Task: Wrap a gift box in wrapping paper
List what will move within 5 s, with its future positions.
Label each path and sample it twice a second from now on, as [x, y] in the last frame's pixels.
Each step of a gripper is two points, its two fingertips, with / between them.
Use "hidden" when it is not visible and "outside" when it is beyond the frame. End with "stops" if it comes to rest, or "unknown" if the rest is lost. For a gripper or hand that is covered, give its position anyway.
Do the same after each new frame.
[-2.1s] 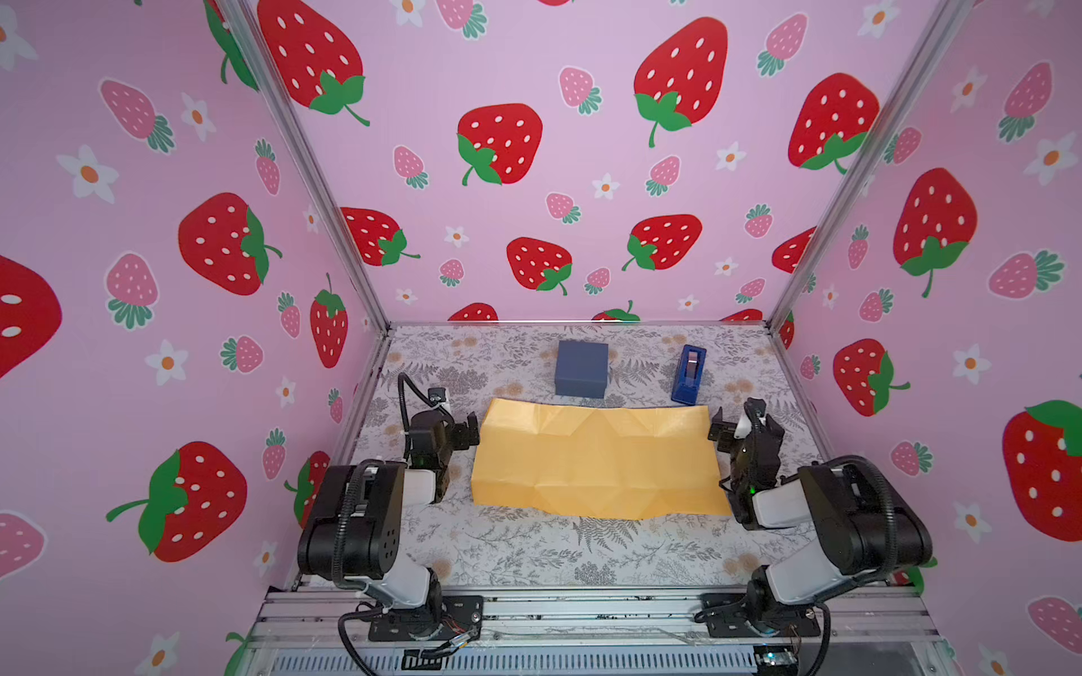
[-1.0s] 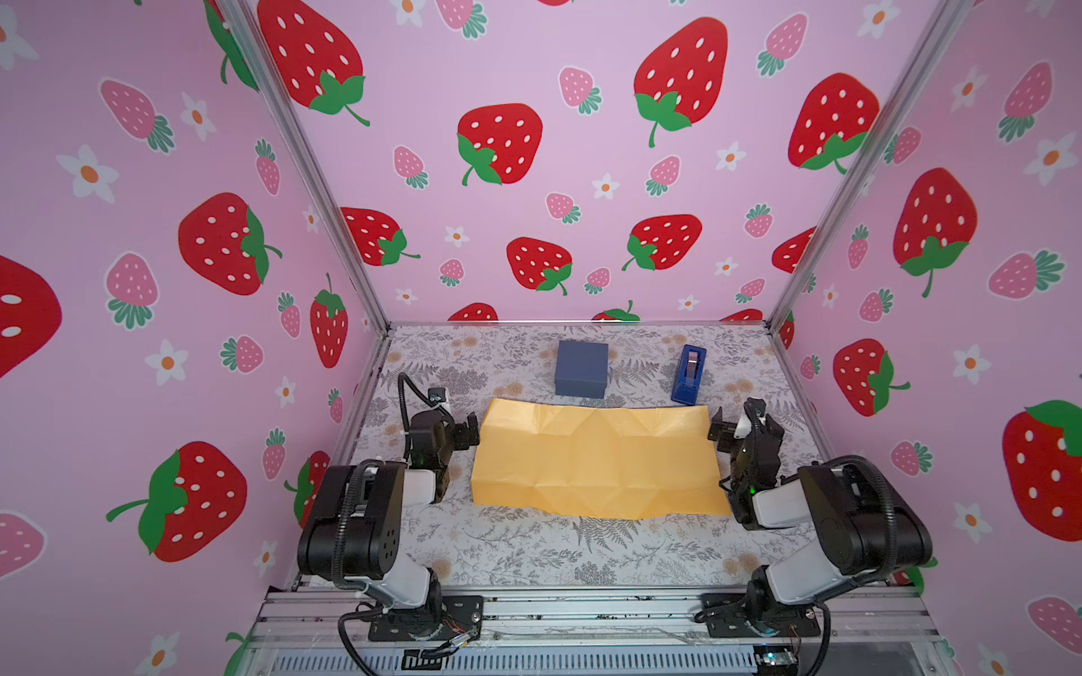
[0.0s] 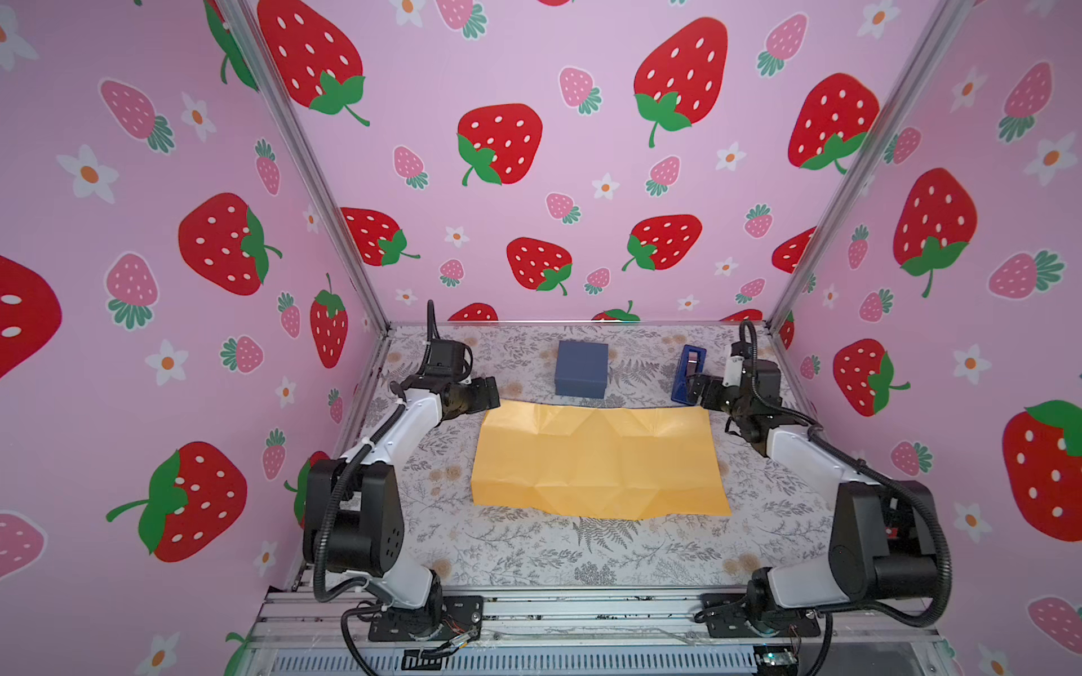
yellow-orange wrapping paper: [598, 460] [598, 460] [597, 460] [589, 461] [578, 465] [578, 470] [583, 471] [593, 473] stops
robot's left gripper: [463, 401]/[498, 394] [474, 449]/[500, 434] [481, 440]/[491, 434] [467, 438]/[467, 438] [458, 455]/[460, 454] [492, 431]/[507, 429] [504, 511]/[516, 508] [483, 514]/[496, 508] [472, 490]/[485, 483] [498, 406]/[516, 398] [540, 357]/[564, 347]
robot's right gripper: [689, 375]/[723, 384] [700, 419]/[723, 434] [691, 436]/[699, 442] [676, 438]/[676, 439] [672, 446]/[677, 448] [649, 423]/[664, 426] [627, 499]/[642, 504] [642, 491]/[658, 498] [650, 435]/[666, 441] [630, 377]/[649, 386] [607, 360]/[625, 373]

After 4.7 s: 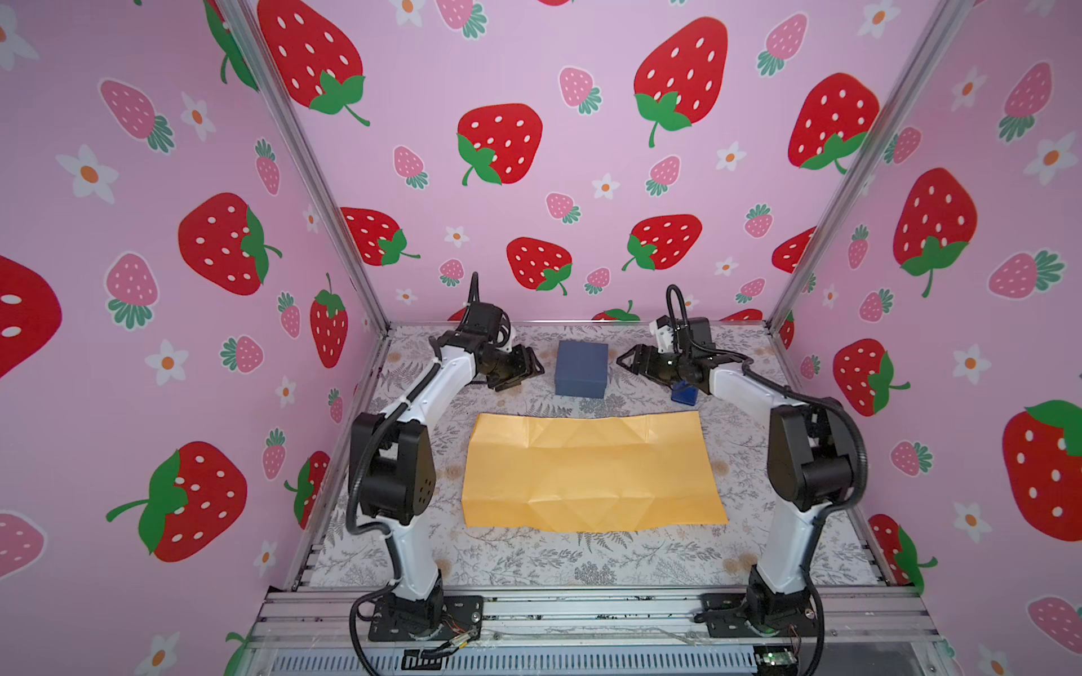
dark blue gift box: [582, 368] [582, 368] [580, 370] [567, 366] [561, 365] [556, 368] [555, 370] [558, 372] [581, 414] [586, 448] [583, 460]
robot's left gripper: [521, 381]/[542, 372] [547, 352]/[568, 343] [553, 362]/[564, 356] [540, 361]/[546, 355] [533, 367]/[542, 356] [532, 364]/[537, 357] [533, 367]/[539, 358] [525, 368]/[535, 355] [511, 358]/[525, 345] [506, 416]/[524, 405] [512, 432]/[530, 421]
robot's right gripper: [620, 360]/[638, 370] [603, 360]/[620, 374] [599, 359]/[614, 374] [584, 364]/[600, 379] [568, 366]/[583, 381] [566, 372]/[579, 388] [562, 373]/[574, 391] [570, 376]/[580, 391] [596, 400]/[606, 413] [602, 465]/[614, 478] [599, 467]/[612, 478]

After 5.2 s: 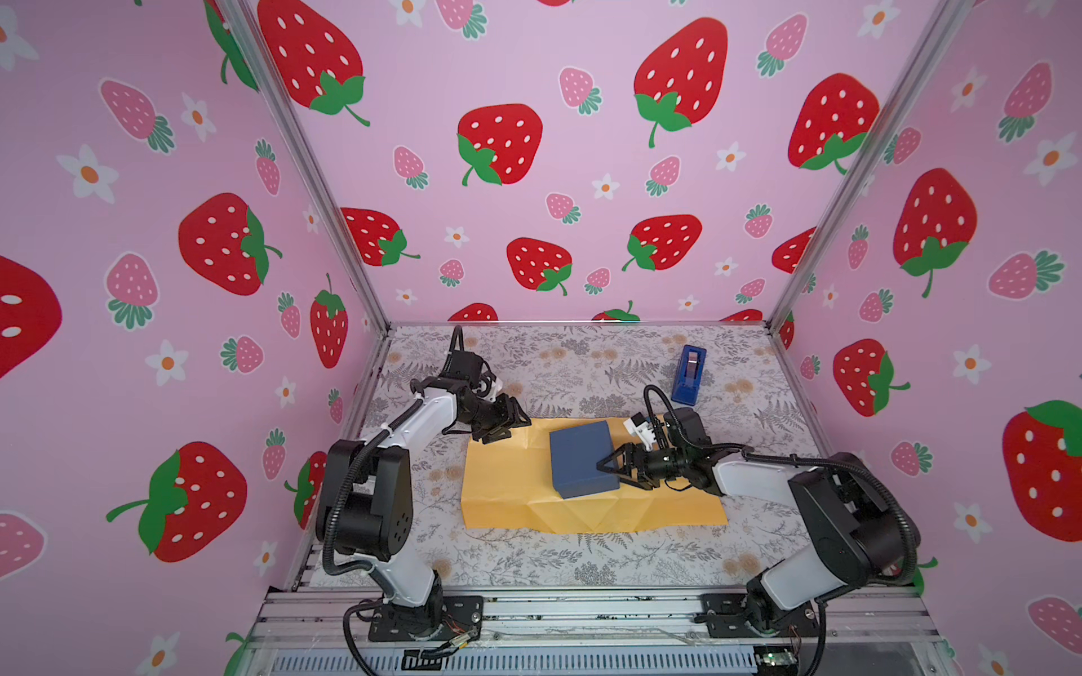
robot's left gripper: [512, 432]/[530, 422] [513, 435]/[530, 425] [513, 437]/[530, 427] [512, 439]/[530, 430] [526, 438]/[547, 430] [556, 465]/[577, 455] [560, 461]/[580, 451] [563, 462]/[583, 453] [558, 458]/[580, 450] [579, 432]/[594, 430] [595, 456]/[604, 455]
robot's right gripper: [599, 466]/[611, 477] [596, 468]/[609, 480] [597, 470]/[609, 481] [596, 471]/[613, 484] [605, 460]/[631, 469] [594, 454]/[615, 464] [595, 450]/[615, 460] [598, 448]/[619, 459] [601, 449]/[623, 460] [686, 418]/[707, 435] [693, 448]/[707, 466]

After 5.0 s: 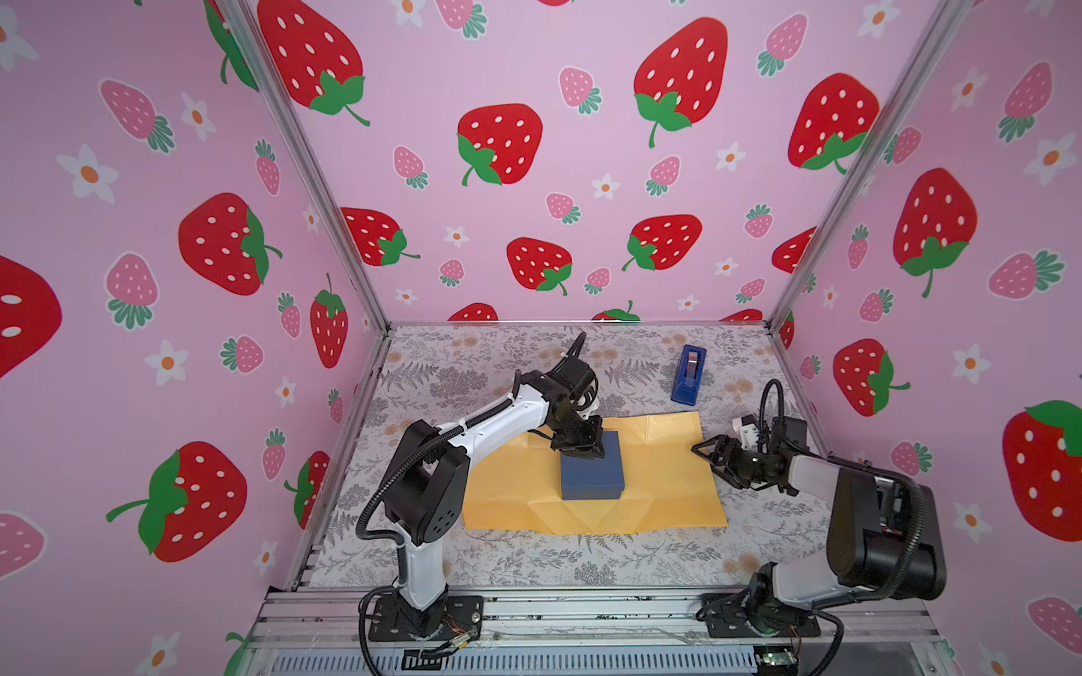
yellow-orange wrapping paper: [592, 475] [592, 475] [590, 473] [587, 473] [572, 474] [557, 475] stops
robot's left gripper: [595, 456]/[604, 455] [591, 461]/[600, 460] [591, 459]/[600, 458] [576, 450]/[585, 449] [557, 459]/[573, 455] [560, 454]/[576, 448] [547, 452]/[562, 446] [549, 449]/[563, 444] [562, 449]/[576, 444] [578, 436]/[587, 433] [581, 437]/[581, 437]
robot's right gripper: [693, 448]/[707, 466] [692, 451]/[700, 463] [694, 460]/[696, 462] [692, 443]/[692, 443] [662, 437]/[662, 437] [618, 434]/[618, 434] [570, 442]/[584, 447] [561, 453]/[570, 457] [566, 466]/[570, 468] [566, 466]/[569, 467] [603, 424]/[612, 428]

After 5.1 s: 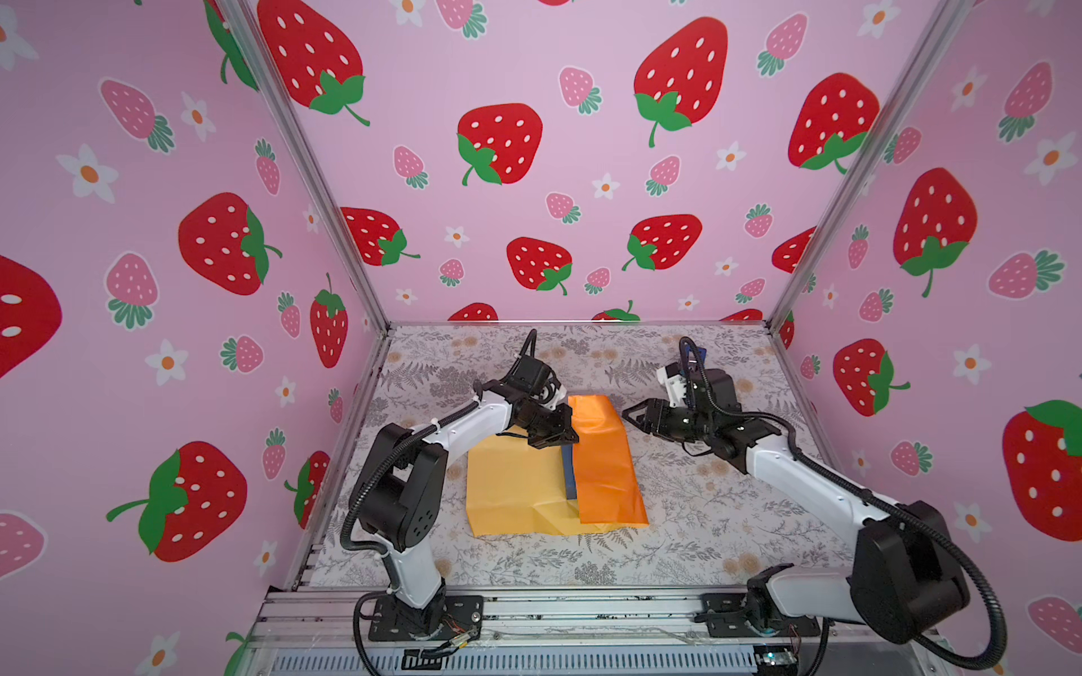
robot's left gripper: [578, 439]/[578, 439] [568, 446]/[568, 445] [556, 443]/[571, 440] [562, 461]/[579, 457] [564, 459]/[573, 458] [564, 459]/[572, 457] [567, 457]/[573, 456] [534, 441]/[548, 438] [457, 467]/[479, 447] [475, 461]/[483, 453] [487, 459]/[487, 458]
robot's right gripper: [621, 415]/[632, 421] [617, 444]/[631, 451] [607, 456]/[620, 461] [606, 455]/[621, 460] [607, 432]/[623, 437] [616, 399]/[633, 403] [581, 454]/[588, 455] stops

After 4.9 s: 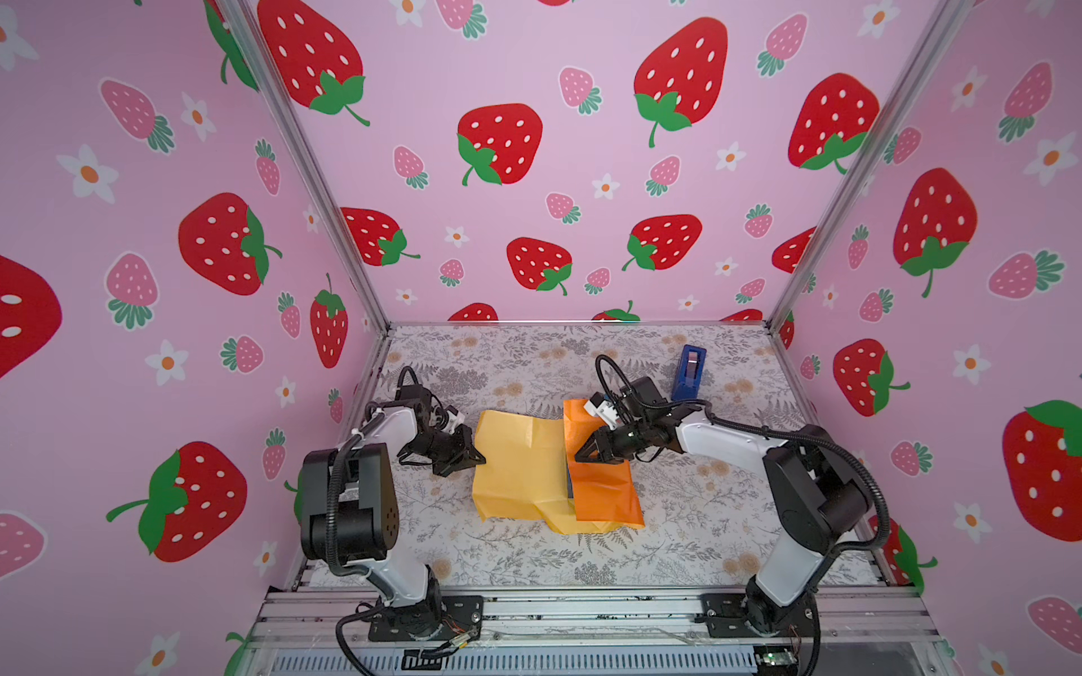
yellow-orange wrapping paper: [555, 468] [575, 463] [591, 464] [594, 461] [595, 460] [584, 462] [556, 466] stops
robot's left gripper: [485, 461]/[485, 461] [518, 430]/[519, 429] [571, 430]/[571, 430] [575, 432]/[575, 432] [574, 431]/[574, 431] [540, 414]/[544, 413] [551, 402]/[560, 401] [571, 493]/[588, 487] [600, 478]/[606, 475] [617, 434]/[637, 427] [639, 423]/[657, 423]
robot's right gripper: [578, 457]/[584, 459] [578, 457]/[584, 459] [577, 454]/[583, 457] [583, 431]/[588, 436] [577, 422]/[581, 427] [571, 427]/[575, 431] [567, 433]/[572, 437] [576, 426]/[580, 430] [586, 415]/[593, 422] [650, 452]/[658, 462] [646, 446]/[653, 455]

